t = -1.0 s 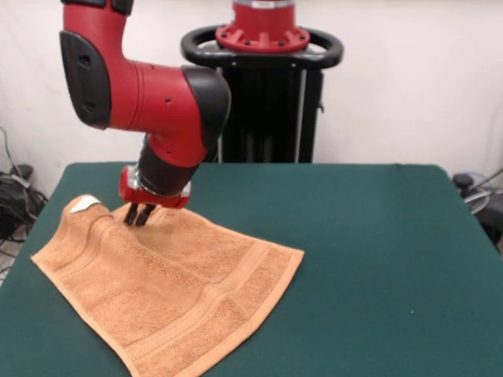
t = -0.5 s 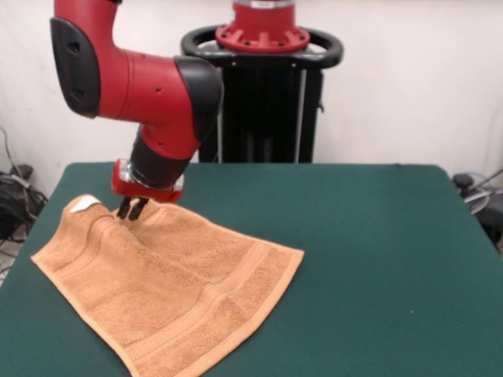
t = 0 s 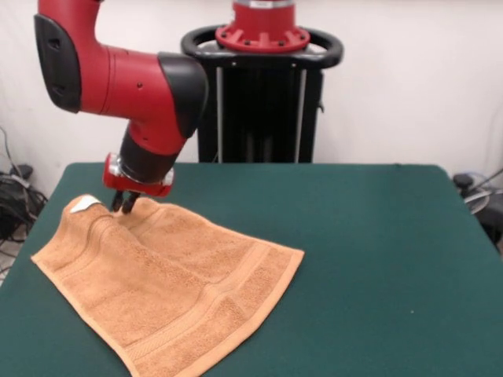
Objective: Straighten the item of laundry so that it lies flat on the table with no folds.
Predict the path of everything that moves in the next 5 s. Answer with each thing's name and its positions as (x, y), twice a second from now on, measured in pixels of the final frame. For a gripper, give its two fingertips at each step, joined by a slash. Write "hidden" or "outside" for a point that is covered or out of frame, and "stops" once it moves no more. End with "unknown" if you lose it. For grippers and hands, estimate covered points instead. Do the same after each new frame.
gripper: (124, 209)/(124, 209) (130, 201)/(130, 201) (135, 199)/(135, 199) (139, 199)/(139, 199) (141, 200)/(141, 200) (148, 198)/(148, 198) (149, 199)/(149, 199) (149, 199)/(149, 199) (149, 199)/(149, 199) (156, 195)/(156, 195) (181, 183)/(181, 183)

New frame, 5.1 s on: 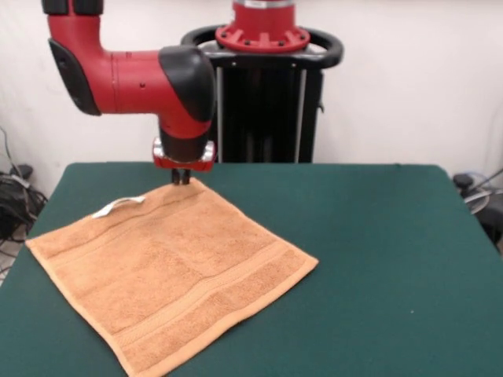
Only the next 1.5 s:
orange towel: (164, 269) (173, 255) (175, 251) (175, 251)
gripper: (185, 181)/(185, 181) (202, 172)/(202, 172) (215, 162)/(215, 162) (208, 146)/(208, 146)

